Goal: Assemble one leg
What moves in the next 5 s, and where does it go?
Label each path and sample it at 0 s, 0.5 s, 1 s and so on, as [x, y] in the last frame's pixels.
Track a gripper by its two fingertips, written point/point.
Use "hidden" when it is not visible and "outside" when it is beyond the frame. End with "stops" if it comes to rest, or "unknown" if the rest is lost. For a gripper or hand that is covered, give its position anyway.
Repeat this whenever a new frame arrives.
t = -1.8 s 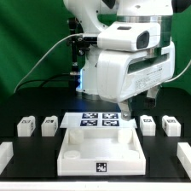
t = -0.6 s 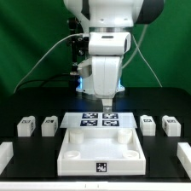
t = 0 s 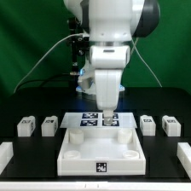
white square tabletop: [101, 152] [100, 154] [99, 155] [96, 156] [108, 159] [139, 163] [147, 164] stops
gripper: [108, 123]/[109, 113] [103, 140]/[104, 128] [103, 136]/[104, 132] [103, 135]/[103, 134] [108, 135]/[108, 134] [139, 144]/[139, 142] [142, 144]/[142, 143] [143, 149]/[140, 139] [143, 151]/[139, 137] [143, 149]/[141, 135] [156, 131]/[171, 121]

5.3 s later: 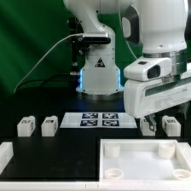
white table leg with tags: [171, 126] [171, 126] [171, 126] [171, 126] [171, 126] [171, 126] [172, 126] [175, 125] [175, 120] [175, 98] [177, 92]
gripper: [157, 130]/[179, 122] [171, 119]/outside [165, 120]/outside [164, 116]/[189, 114] [165, 118]/[189, 115] [164, 124]/[188, 121] [166, 125]/[185, 123] [170, 124]/[181, 123] [171, 123]/[182, 122] [167, 93]/[180, 92] [169, 90]/[182, 89]

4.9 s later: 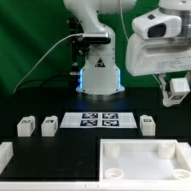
white table leg with tags: [176, 92] [180, 92] [183, 104] [189, 123] [189, 143] [183, 153] [183, 156] stops
gripper: [168, 90]/[182, 88] [170, 87]/[185, 86] [175, 99]/[189, 97] [183, 118]/outside [180, 139]/outside [173, 148]/[189, 146] [174, 150]/[189, 148] [167, 153]/outside [163, 154]/outside [163, 148]/outside [172, 131]/outside

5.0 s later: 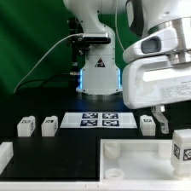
gripper: [172, 131]/outside [172, 141]/outside [163, 151]/outside [169, 149]/outside [174, 147]/outside [179, 144]/outside [184, 146]/[189, 153] [175, 142]/outside [166, 147]/outside [165, 151]/outside [172, 151]/outside

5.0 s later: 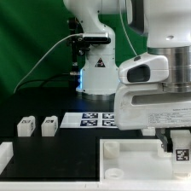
white table leg with tags: [181, 156] [180, 157] [183, 156] [183, 156] [182, 156] [183, 157] [183, 158] [181, 159] [183, 160] stops
gripper: [172, 151]/outside [169, 153]/[188, 153] [169, 152]/[189, 153] [161, 152]/outside [170, 156]/outside [174, 155]/outside [174, 153]/outside [173, 150]/[189, 155] [181, 148]/[187, 157] [177, 148]/outside [166, 149]/outside

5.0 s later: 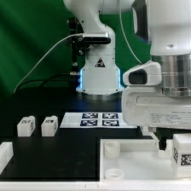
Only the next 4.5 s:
gripper: [166, 149]/outside [169, 152]/outside [178, 151]/outside [185, 151]/outside [185, 151]/outside [170, 152]/outside [164, 154]/outside [175, 153]/outside [179, 152]/[188, 159] [183, 151]/[186, 159]

